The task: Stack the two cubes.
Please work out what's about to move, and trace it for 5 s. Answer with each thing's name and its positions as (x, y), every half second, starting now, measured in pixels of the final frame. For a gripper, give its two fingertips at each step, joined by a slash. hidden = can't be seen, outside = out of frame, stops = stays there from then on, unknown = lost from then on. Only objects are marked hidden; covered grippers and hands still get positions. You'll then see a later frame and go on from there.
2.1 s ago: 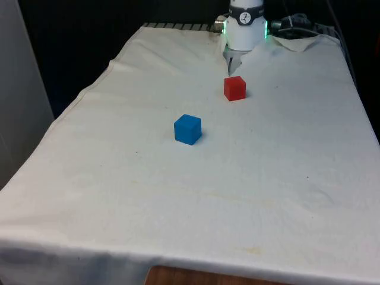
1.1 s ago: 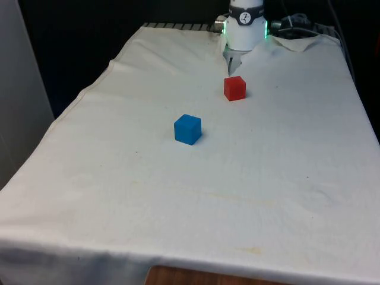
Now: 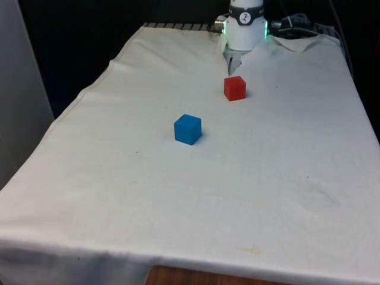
robot gripper: outside outside outside outside outside (220, 30)/(257, 29) (222, 41)/(257, 40) (223, 55)/(256, 53) (225, 65)/(256, 62) (226, 73)/(256, 69) (224, 80)/(254, 76)

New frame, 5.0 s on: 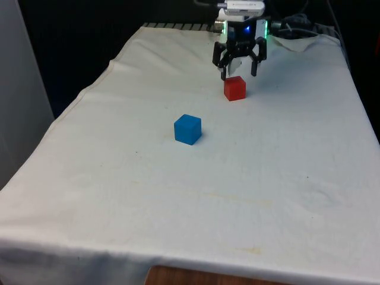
red cube: (235, 88) (235, 88) (235, 88) (235, 88) (237, 85) (237, 80) (236, 78) (234, 75) (231, 72) (229, 69) (226, 68)
robot gripper: (224, 80)/(254, 76) (223, 85)/(252, 81) (223, 90)/(250, 85) (225, 93)/(247, 88) (227, 91)/(247, 87) (227, 86)/(247, 82) (225, 85)/(246, 81) (223, 82)/(244, 78) (220, 79)/(243, 75) (217, 75)/(241, 72) (213, 75)/(238, 72)

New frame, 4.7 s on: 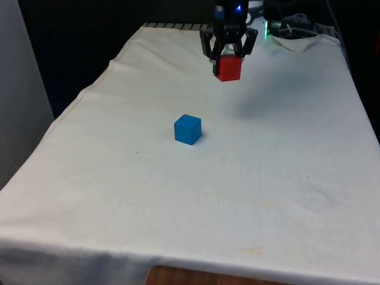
red cube: (229, 68) (224, 68) (216, 71) (207, 76) (200, 80) (197, 81) (194, 85) (191, 90) (187, 95) (185, 101) (185, 106)
robot gripper: (216, 75)/(240, 72) (211, 75)/(237, 72) (202, 78)/(228, 76) (195, 84)/(220, 81) (188, 88)/(213, 84) (185, 88)/(210, 85) (182, 93)/(206, 89) (179, 97)/(203, 94) (175, 102)/(200, 98) (173, 108)/(198, 104) (173, 113)/(198, 110)

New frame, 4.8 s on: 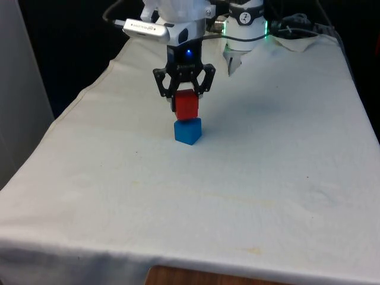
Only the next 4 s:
red cube: (185, 105) (185, 109) (185, 112) stops
robot gripper: (173, 112)/(198, 108) (173, 116)/(197, 112) (173, 119)/(197, 115) (173, 119)/(197, 115) (171, 118)/(199, 114) (166, 115)/(202, 111) (165, 108)/(203, 104) (164, 100)/(203, 96) (163, 93)/(204, 90)

